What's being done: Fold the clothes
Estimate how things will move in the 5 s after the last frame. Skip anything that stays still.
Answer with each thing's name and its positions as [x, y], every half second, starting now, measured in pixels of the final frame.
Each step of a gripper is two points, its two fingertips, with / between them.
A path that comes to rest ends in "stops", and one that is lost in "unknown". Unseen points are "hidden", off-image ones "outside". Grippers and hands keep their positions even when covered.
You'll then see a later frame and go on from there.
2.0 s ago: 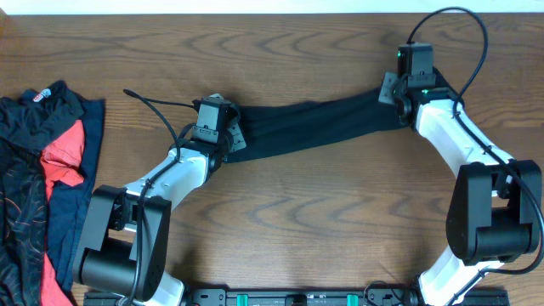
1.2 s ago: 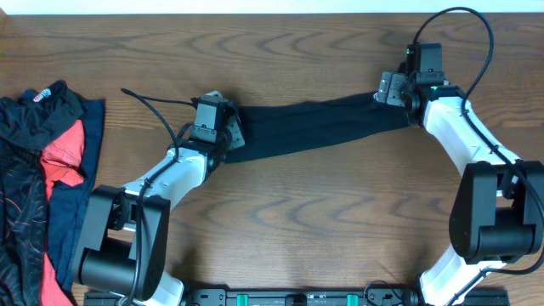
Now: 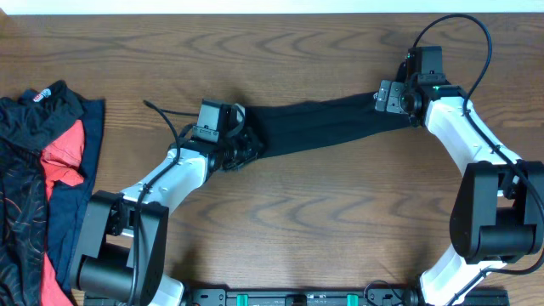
black shirt with white logos: [332, 122] [332, 122] [332, 127] [332, 133] [336, 143] [343, 154] [346, 155] [348, 149] stops
robot's left gripper: [260, 147]/[265, 145] [226, 130]/[237, 126] [226, 133]/[237, 128] [227, 133]/[238, 129] [227, 138]/[238, 134] [228, 155]/[234, 153] [228, 160]/[238, 155] [227, 160]/[240, 155] [227, 160]/[241, 155] [227, 160]/[244, 154] [228, 159]/[253, 149]
robot's right gripper: [385, 96]/[424, 103] [385, 94]/[425, 101] [385, 108]/[421, 114] [397, 128]/[403, 130] [406, 160]/[413, 163] [406, 166]/[415, 170] [402, 161]/[437, 180] [412, 142]/[446, 162] [413, 136]/[450, 147] [410, 141]/[448, 155] [448, 73]/[495, 91]

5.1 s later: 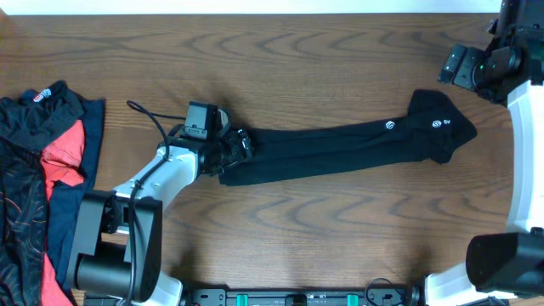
black shirt with white logos: [352, 147] [352, 147] [352, 147] [352, 147] [352, 147] [342, 145] [331, 144] [328, 144] [328, 144] [335, 144] [345, 143]
robot's left gripper: [230, 156]/[256, 146] [235, 142]/[261, 128] [210, 163]/[241, 147] [209, 165]/[237, 147] [237, 166]/[257, 149] [248, 157]/[248, 156] [205, 149]/[205, 149] [211, 151]/[211, 150] [215, 146]/[216, 145] [241, 156]/[242, 156] [253, 140]/[254, 140]
robot's right gripper: [447, 72]/[495, 90] [424, 88]/[473, 101] [422, 97]/[471, 110] [420, 99]/[469, 111] [420, 98]/[469, 111] [420, 100]/[469, 112] [420, 100]/[469, 112] [420, 99]/[469, 111] [420, 100]/[469, 112] [420, 104]/[469, 116] [419, 107]/[468, 119]

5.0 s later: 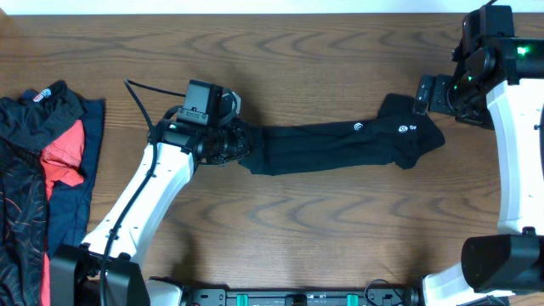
black shirt with white logos: [345, 143] [350, 142] [354, 142] stops
robot's left gripper: [253, 140]/[254, 140] [287, 137]/[288, 137] [300, 154]/[314, 154] [316, 135]/[336, 137] [296, 141]/[321, 141] [291, 129]/[317, 129] [303, 142]/[328, 142] [323, 131]/[347, 131] [333, 136]/[360, 137] [274, 124]/[302, 117] [250, 144]/[286, 140]
robot's right gripper: [419, 107]/[468, 119] [419, 110]/[468, 122] [418, 112]/[467, 124] [418, 112]/[467, 124] [418, 114]/[467, 125] [418, 114]/[467, 125] [418, 116]/[467, 127] [418, 116]/[467, 127] [421, 114]/[471, 126] [418, 112]/[461, 127] [414, 138]/[446, 158]

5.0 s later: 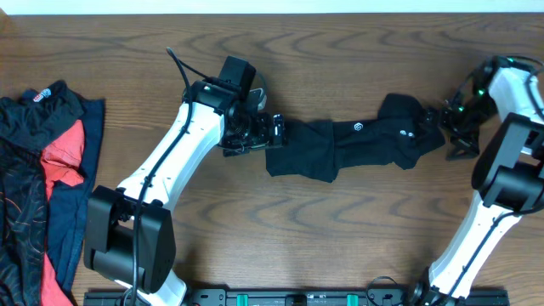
black shirt with white logos: [354, 142] [354, 142] [354, 142] [348, 143] [349, 144] [359, 139] [346, 136] [328, 140] [316, 143] [307, 147] [304, 149]
robot's left gripper: [250, 144]/[286, 140] [245, 149]/[282, 146] [244, 153]/[281, 150] [243, 154]/[280, 151] [243, 154]/[280, 151] [243, 154]/[281, 151] [239, 153]/[278, 150] [192, 138]/[229, 125] [162, 144]/[197, 125] stops
robot's right gripper: [414, 138]/[446, 158] [410, 122]/[436, 137] [409, 123]/[433, 135] [401, 137]/[401, 137] [408, 139]/[408, 139] [424, 117]/[424, 117] [384, 99]/[384, 99] [339, 112]/[339, 112] [303, 124]/[303, 124] [300, 134]/[300, 134] [277, 143]/[296, 136]

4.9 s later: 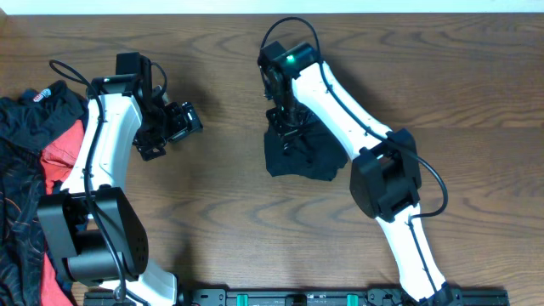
black shirt with white logos: [305, 149] [302, 149] [301, 150] [301, 150] [302, 150] [298, 159] [296, 155] [296, 155] [296, 155] [294, 155] [289, 154]
robot's right gripper: [287, 140]/[291, 138] [260, 139]/[297, 126] [259, 123]/[296, 111] [306, 133]/[306, 133] [330, 152]/[330, 152] [321, 166]/[322, 166] [314, 125]/[354, 120] [346, 109]/[383, 121] [323, 145]/[352, 155] [315, 152]/[336, 163] [311, 150]/[325, 161]

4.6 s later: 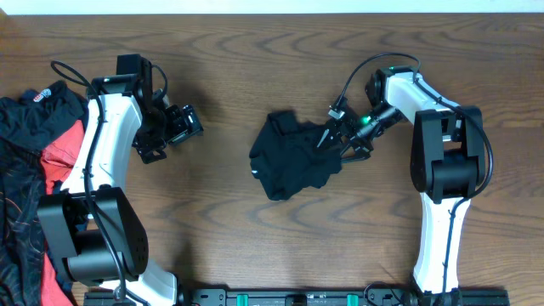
black shirt with white logos: [294, 155] [288, 154] [282, 153] [286, 149] [319, 127] [377, 105] [437, 105] [492, 115] [518, 109] [528, 98] [530, 94]
robot's left gripper: [166, 149]/[200, 131] [166, 150]/[200, 132] [166, 151]/[201, 133] [166, 153]/[201, 135] [166, 153]/[201, 135] [166, 152]/[201, 134] [166, 152]/[201, 134] [166, 152]/[201, 134] [166, 152]/[201, 134] [176, 151]/[212, 135] [177, 147]/[213, 132]
robot's right gripper: [314, 152]/[334, 162] [309, 147]/[324, 158] [311, 146]/[319, 152] [312, 149]/[312, 150] [354, 125]/[355, 125] [415, 104]/[417, 104] [485, 117]/[486, 118] [536, 140]/[537, 141] outside outside outside

